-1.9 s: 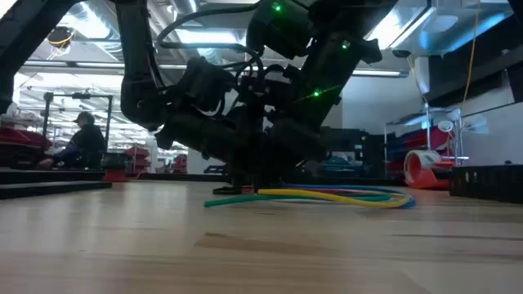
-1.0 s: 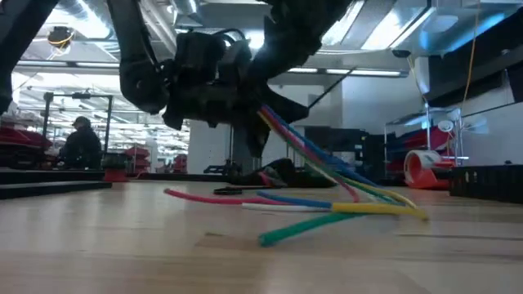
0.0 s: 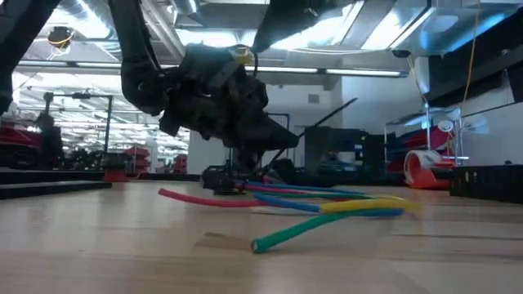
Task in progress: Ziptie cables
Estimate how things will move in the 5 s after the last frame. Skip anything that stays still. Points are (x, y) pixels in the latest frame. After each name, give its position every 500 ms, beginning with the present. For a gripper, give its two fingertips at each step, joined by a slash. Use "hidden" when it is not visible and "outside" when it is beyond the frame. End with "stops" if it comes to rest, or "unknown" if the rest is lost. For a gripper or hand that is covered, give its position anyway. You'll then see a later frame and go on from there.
black zip tie: (292, 144) (291, 144) (290, 144) (290, 145) (290, 146) (291, 149) (292, 151) (296, 151) (313, 148) (318, 143) (320, 141)
left gripper: (298, 139)/(297, 143) (298, 138)/(297, 142) (298, 137)/(297, 141) (299, 136)/(298, 140) (283, 131)/(279, 135) (255, 134)/(246, 138) (228, 174)/(220, 177) (224, 189)/(208, 195) (214, 176)/(203, 184) (265, 113)/(258, 126) (298, 87)/(294, 101)
right gripper: (253, 50)/(260, 52) (283, 80)/(295, 90) (313, 109)/(330, 127) (311, 115)/(320, 127) (308, 117)/(311, 124) (310, 120)/(312, 126) (311, 123)/(313, 129) (315, 123)/(317, 129) (331, 116)/(333, 122) (333, 106)/(336, 112) (334, 101)/(337, 106)

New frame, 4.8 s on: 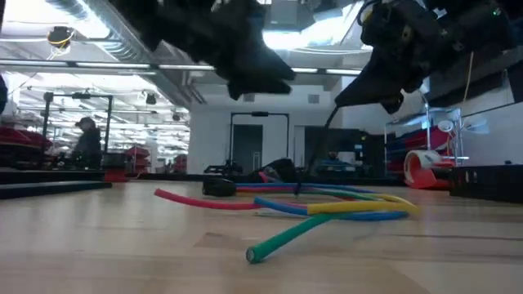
black zip tie: (320, 140) (320, 141) (319, 142) (319, 139) (318, 126) (317, 113) (312, 109) (304, 118) stops
black zip tie: (235, 190) (235, 190) (235, 190) (235, 190) (235, 190) (235, 190) (235, 190) (235, 190) (235, 186) (234, 165) (239, 139)
left gripper: (296, 75)/(291, 91) (302, 105)/(297, 117) (308, 135)/(304, 144) (312, 159)/(308, 166) (310, 159)/(306, 165) (308, 159)/(304, 165) (288, 145)/(285, 150) (250, 130)/(246, 134) (244, 181)/(237, 182) (253, 161)/(248, 163) (264, 134)/(261, 137)
right gripper: (334, 100)/(337, 106) (332, 101)/(336, 107) (331, 102)/(334, 107) (330, 96)/(333, 102) (331, 67)/(334, 72) (332, 37)/(336, 42) (336, 26)/(341, 33) (344, 50)/(353, 61) (351, 94)/(361, 101) (347, 103)/(359, 110) (339, 106)/(352, 114)

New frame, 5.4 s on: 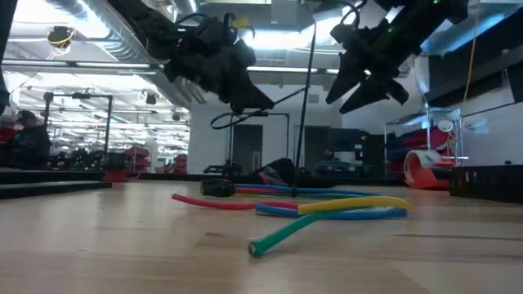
black zip tie: (249, 112) (248, 110) (248, 111) (245, 111) (243, 111) (241, 111) (241, 111) (241, 111) (241, 111) (240, 104) (226, 99)
left gripper: (275, 104)/(272, 108) (273, 102)/(270, 106) (272, 101)/(270, 105) (269, 102)/(267, 106) (265, 103)/(263, 107) (263, 103)/(261, 107) (263, 102)/(261, 107) (264, 102)/(261, 106) (264, 102)/(262, 106) (264, 94)/(261, 98) (250, 90)/(247, 94)
right gripper: (327, 102)/(341, 112) (314, 92)/(326, 107) (314, 92)/(324, 105) (305, 58)/(314, 75) (296, 24)/(304, 45) (291, 1)/(296, 22) (286, 17)/(291, 35) (285, 19)/(291, 36) (287, 25)/(292, 40) (284, 27)/(290, 43) (276, 47)/(282, 63)

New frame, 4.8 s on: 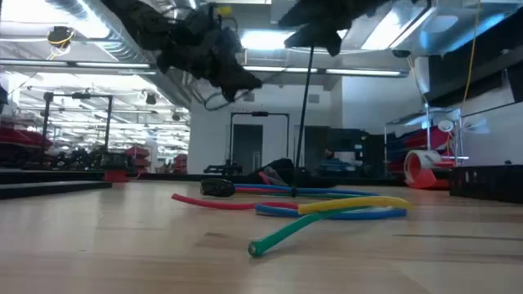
multicolored cable bundle: (299, 203) (299, 203) (299, 203) (299, 203) (299, 202) (302, 202) (296, 177) (289, 153) (288, 158) (285, 173) (281, 189)
black zip tie: (304, 114) (300, 116) (303, 123) (313, 131) (315, 137) hidden hidden (304, 85) (303, 88) (310, 110) (318, 137)
black zip tie: (239, 93) (207, 107) (186, 109) (188, 97) (196, 101) (204, 113) (216, 85) (231, 61) (250, 87) (264, 108) (277, 128)
left gripper: (262, 82)/(260, 87) (232, 102)/(229, 105) (215, 107)/(211, 111) (220, 94)/(217, 99) (229, 96)/(225, 101) (238, 104)/(234, 109) (245, 72)/(241, 78) (255, 43)/(252, 49) (281, 66)/(278, 72) (290, 87)/(288, 92) (296, 108)/(294, 113)
right gripper: (278, 24)/(284, 43) (273, 82)/(278, 92) (278, 130)/(285, 134) (286, 148)/(294, 151) (268, 167)/(278, 173) (275, 189)/(285, 195) (266, 147)/(274, 153) (253, 103)/(261, 109) (251, 111)/(261, 116) (266, 122)/(276, 128) (285, 133)/(295, 142)

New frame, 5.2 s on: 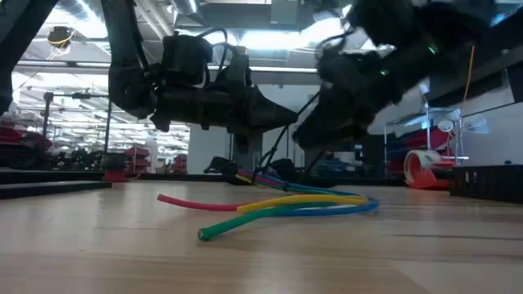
multicolored cable bundle: (279, 196) (279, 192) (279, 193) (283, 197) (282, 200) (280, 200) (283, 199) (292, 199) (299, 199) stops
black zip tie: (321, 148) (320, 147) (324, 146) (317, 149) (309, 144) (308, 135) (316, 130) (339, 131) (358, 132) stops
black zip tie: (282, 136) (275, 139) (271, 140) (275, 130) (276, 118) (269, 108) (274, 103) (295, 105) (312, 106) stops
left gripper: (298, 116)/(297, 121) (304, 109)/(302, 114) (303, 108)/(302, 113) (281, 47)/(279, 57) (254, 36)/(241, 49) (227, 61)/(200, 75) (223, 80)/(192, 93) (252, 89)/(235, 101) (274, 102)/(269, 113) (270, 114)/(267, 126) (276, 155)/(268, 164)
right gripper: (293, 137)/(302, 147) (266, 130)/(275, 138) (261, 141)/(266, 146) (247, 168)/(253, 173) (243, 160)/(250, 166) (257, 128)/(264, 137) (294, 108)/(302, 117) (368, 103)/(378, 111) (451, 107)/(466, 114) (505, 150)/(520, 156) (492, 175)/(509, 178)

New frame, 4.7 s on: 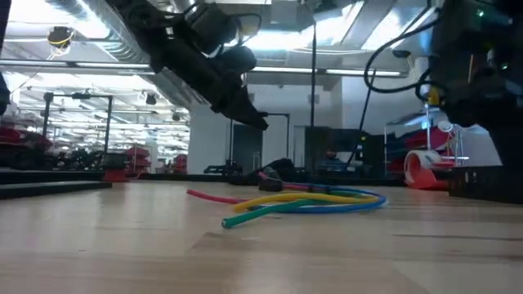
multicolored cable bundle: (299, 199) (299, 199) (294, 198) (275, 196) (241, 183) (215, 155) (217, 104) (240, 82) (250, 80) (278, 65) (342, 78)
black zip tie: (359, 132) (359, 132) (339, 133) (304, 134) (257, 119) (257, 60) (268, 12) (264, 7) (266, 9) (266, 11) (286, 25)
black zip tie: (314, 106) (314, 106) (302, 112) (274, 105) (233, 81) (220, 45) (235, 17) (241, 10) (243, 10) (241, 12) (257, 26)
black plastic tray: (494, 184) (487, 185) (468, 183) (439, 180) (405, 175) (389, 178) (387, 182) stops
left gripper: (268, 114)/(266, 128) (281, 182)/(270, 189) (262, 180)/(253, 185) (219, 159)/(212, 163) (174, 119)/(166, 124) (181, 74)/(172, 80) (206, 40)/(199, 47) (212, 24)/(207, 32) (217, 21)/(212, 29) (216, 27)/(211, 34) (234, 57)/(228, 64)
right gripper: (507, 170)/(521, 173) (482, 179)/(500, 181) (460, 178)/(474, 180) (404, 174)/(413, 176) (335, 163)/(345, 168) (298, 120)/(305, 125) (276, 48)/(274, 73) (269, 24)/(270, 58) (258, 24)/(259, 59) (280, 21)/(285, 51) (349, 43)/(361, 73)

